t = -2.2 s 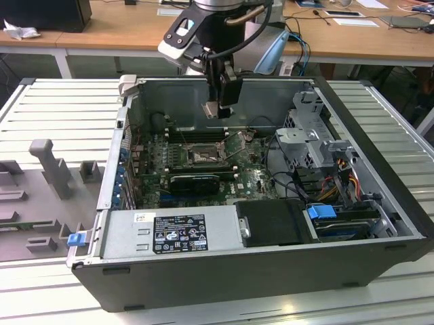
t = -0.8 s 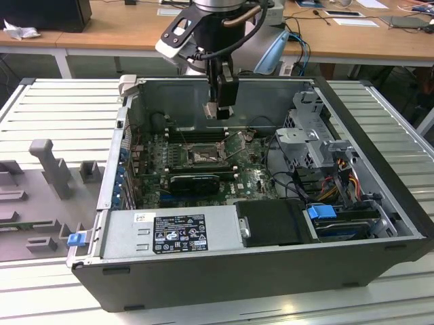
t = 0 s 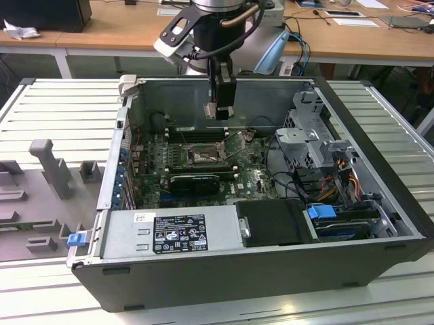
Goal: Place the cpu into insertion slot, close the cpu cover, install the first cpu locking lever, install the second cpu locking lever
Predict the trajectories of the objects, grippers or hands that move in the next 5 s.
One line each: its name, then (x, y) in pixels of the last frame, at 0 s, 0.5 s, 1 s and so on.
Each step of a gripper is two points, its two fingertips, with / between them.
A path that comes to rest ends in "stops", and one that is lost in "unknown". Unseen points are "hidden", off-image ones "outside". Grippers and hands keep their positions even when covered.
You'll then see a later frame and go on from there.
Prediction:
square silver CPU: (219, 110) (219, 111) (219, 113) (218, 116) (217, 122) (216, 128) (215, 133) (215, 136) (214, 139) (214, 142) (213, 144)
gripper: (221, 120)/(218, 105) (221, 120)/(219, 106) (220, 122)/(219, 107) (220, 126)/(218, 111) (219, 131)/(218, 116) (217, 137)/(216, 122) (217, 143)/(214, 128) (216, 145)/(214, 130) (216, 147)/(214, 133) (215, 151)/(213, 136) (213, 155)/(211, 140)

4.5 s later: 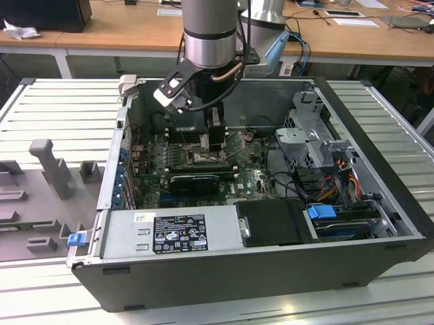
square silver CPU: (214, 142) (213, 144) (212, 146) (211, 148) (211, 148) (211, 149) (211, 149) (210, 149) (208, 149) stops
gripper: (215, 151)/(213, 136) (213, 155)/(211, 140) (212, 156)/(210, 141) (212, 157)/(210, 142) (212, 157)/(210, 143) (212, 159)/(210, 144) (212, 156)/(210, 141) (211, 157)/(209, 143) (208, 158)/(206, 144) stops

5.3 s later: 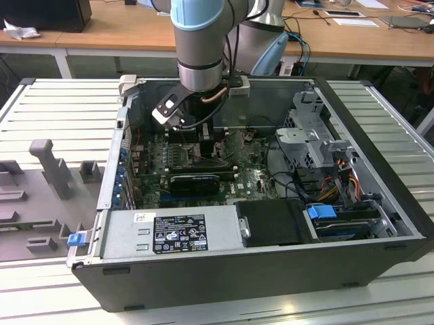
gripper: (206, 160)/(205, 146) (206, 162)/(204, 148) (206, 163)/(204, 149) (206, 164)/(204, 148) (206, 162)/(204, 146) (205, 157)/(205, 149) (205, 152)/(205, 152) (205, 150)/(205, 150) (206, 149)/(205, 149) (211, 149)/(211, 148) (211, 147)/(211, 146)

